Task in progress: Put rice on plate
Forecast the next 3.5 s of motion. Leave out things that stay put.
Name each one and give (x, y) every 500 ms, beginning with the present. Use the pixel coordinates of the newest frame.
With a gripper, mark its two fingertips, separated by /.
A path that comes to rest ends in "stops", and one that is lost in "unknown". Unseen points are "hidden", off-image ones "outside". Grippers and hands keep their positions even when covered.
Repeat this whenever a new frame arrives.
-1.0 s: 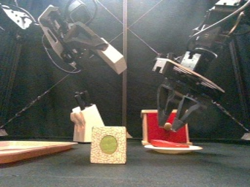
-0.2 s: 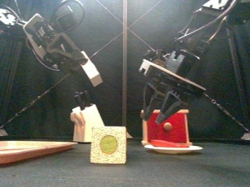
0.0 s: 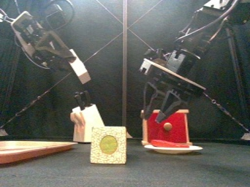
white rice block: (79, 66) (39, 86) (37, 105) (35, 117) (28, 131) (19, 141) stops
left gripper: (73, 59)/(77, 64) (32, 78)/(40, 82) (28, 98)/(40, 100) (25, 111)/(39, 113) (20, 120)/(39, 123) (14, 121)/(41, 128) (15, 120)/(42, 127) (17, 118)/(43, 126)
right gripper: (146, 119)/(157, 122) (150, 121)/(162, 124) stops

